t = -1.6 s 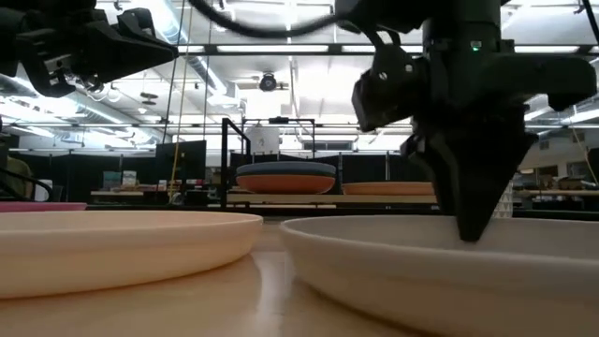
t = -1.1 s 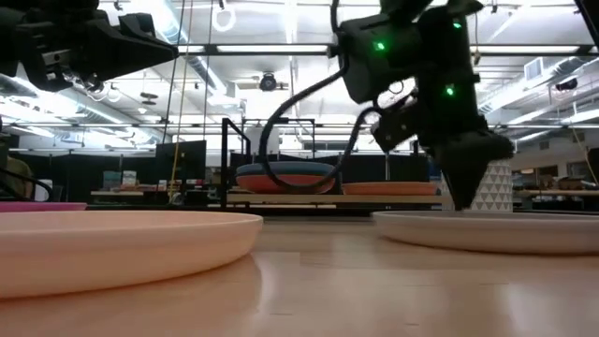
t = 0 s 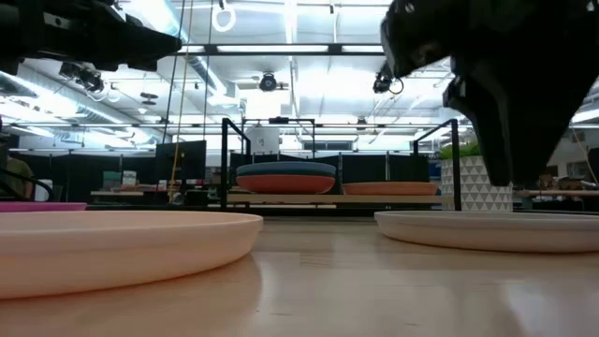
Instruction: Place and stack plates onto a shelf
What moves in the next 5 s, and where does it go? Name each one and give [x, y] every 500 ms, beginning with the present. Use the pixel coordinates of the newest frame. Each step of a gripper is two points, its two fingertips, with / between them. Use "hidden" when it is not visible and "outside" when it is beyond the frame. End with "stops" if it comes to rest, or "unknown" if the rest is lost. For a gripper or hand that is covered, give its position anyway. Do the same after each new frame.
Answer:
beige plate: [504, 231] [479, 232] [455, 234] [446, 234] [445, 231] [433, 214] [417, 180] [401, 146] [398, 155] [394, 173] [392, 180]
robot's right gripper: [525, 184]/[504, 185] [580, 229]/[552, 224] [567, 197]/[546, 195] [572, 206]/[531, 202] [585, 249]/[551, 242] [511, 198]/[509, 198] [452, 128]/[451, 127] [405, 125]/[405, 125] [409, 155]/[409, 155] [404, 173]/[404, 173] [401, 169]/[400, 169]

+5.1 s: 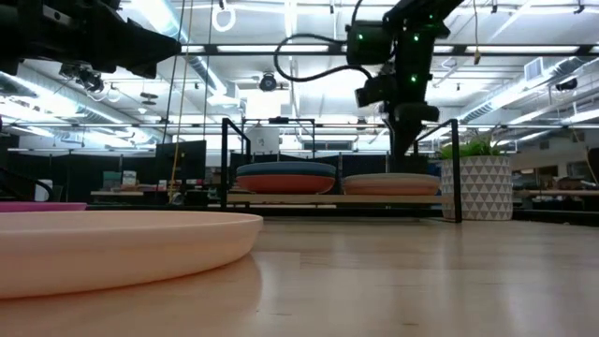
robot's right gripper: [395, 162]/[394, 161] [395, 151]/[394, 152] [469, 129]/[465, 132] outside outside outside/[573, 217] [486, 175]/[477, 166] outside/[597, 193] outside outside outside

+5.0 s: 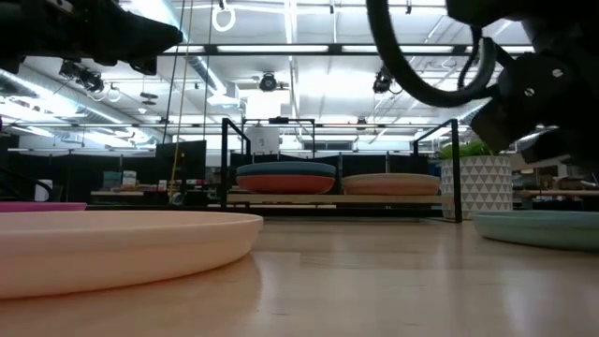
green plate: [575, 229] [477, 171] [415, 141] [405, 154] [396, 167] [390, 175] [390, 174] [391, 176] stops
robot's left gripper: [181, 33]/[177, 30] [180, 34]/[177, 30] [180, 35]/[177, 29] [180, 43]/[176, 38] [179, 46]/[176, 41] [179, 46]/[176, 41] [179, 46]/[176, 41] [179, 46]/[176, 41] [179, 46]/[176, 41] [179, 45]/[176, 42] [181, 32]/[177, 28]
robot's right gripper: outside [523, 155]/[522, 155] [429, 140]/[428, 139] [405, 156]/[405, 156] [402, 176]/[402, 176] [402, 176]/[400, 175] [405, 170]/[402, 168] [385, 165]/[384, 162] [382, 148]/[381, 147] [331, 131]/[327, 134] [344, 186]/[338, 183]

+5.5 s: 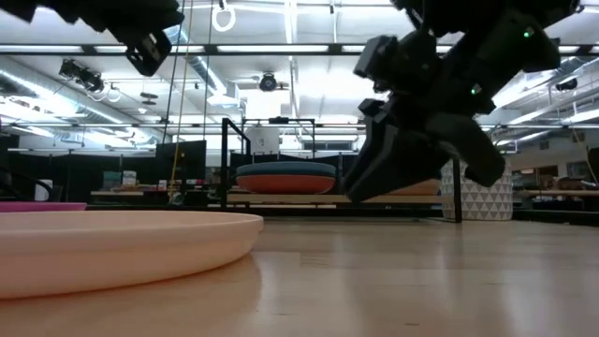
peach plate: [94, 250] [94, 250] [94, 250] [93, 250] [92, 250] [92, 251] [87, 250] [61, 236] [110, 203] [208, 173] [272, 148]
magenta plate: [17, 215] [17, 215] [17, 215] [17, 215] [17, 215] [17, 215] [15, 215] [9, 200] [9, 207] [9, 218] [9, 218]
robot's left gripper: [180, 14]/[176, 6] outside [121, 18]/outside outside outside outside outside outside outside [112, 196]/[112, 196] [198, 144]/[197, 144]
robot's right gripper: [349, 197]/[344, 190] [361, 128]/[358, 125] [371, 119]/[369, 116] [369, 94]/[367, 91] [358, 83]/[356, 81] [355, 78]/[352, 77] [353, 78]/[350, 77] [354, 80]/[351, 80] [358, 95]/[355, 95] [376, 85]/[371, 87] [400, 78]/[394, 77]

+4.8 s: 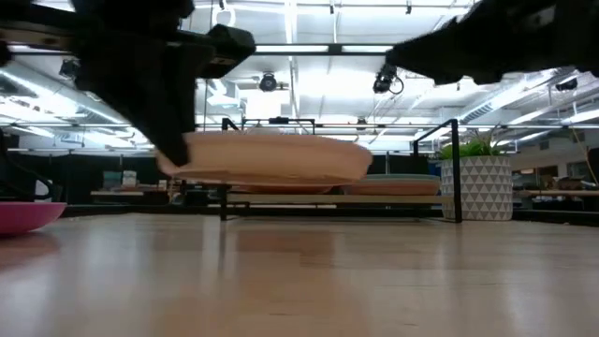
peach plate: [264, 159] [283, 131] [303, 103] [322, 85] [338, 79] [342, 82] [351, 102] [362, 126] [373, 150] [379, 156] [385, 163]
robot's left gripper: [182, 163]/[181, 163] [206, 130]/[206, 130] [241, 85]/[241, 85] [286, 68]/[286, 68] [307, 55]/[305, 55] [313, 33]/[302, 30] [249, 47]/[240, 53] [208, 67]/[196, 69] [187, 99]/[175, 103] [185, 97]/[174, 100] [186, 95]/[174, 97]
robot's right gripper: [390, 52]/[385, 57] [394, 98]/[381, 84] [387, 90]/[369, 57] [373, 97]/[364, 75] [373, 96]/[370, 89] [375, 98]/[372, 92] [376, 111]/[374, 105] [360, 120]/[359, 115] [381, 151]/[380, 147] [392, 167]/[392, 162] [386, 153]/[386, 143]

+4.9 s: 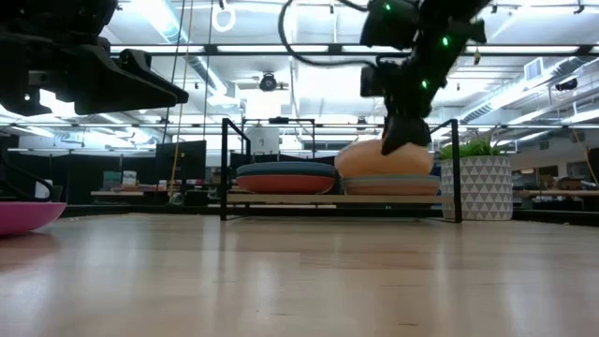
peach plate: [385, 161] [387, 169] [390, 177] stops
magenta plate: [9, 218] [9, 218] [9, 218] [9, 218] [9, 218] [9, 218] [9, 218] [22, 200] [88, 132] [175, 128] [263, 123]
robot's left gripper: [186, 95]/[174, 97] [185, 95]/[174, 97] [175, 126]/[165, 121] [56, 150]/[48, 129] outside outside outside outside [26, 54]/[25, 54] [217, 86]/[217, 86] [285, 106]/[285, 107]
robot's right gripper: [384, 154]/[384, 143] [398, 156]/[399, 148] [384, 153]/[385, 154] [364, 146]/[366, 139] [339, 121]/[345, 114] [345, 120]/[348, 114] [340, 114]/[342, 109] [339, 114]/[341, 110] [342, 125]/[344, 121] [359, 134]/[362, 127] [374, 138]/[377, 131]

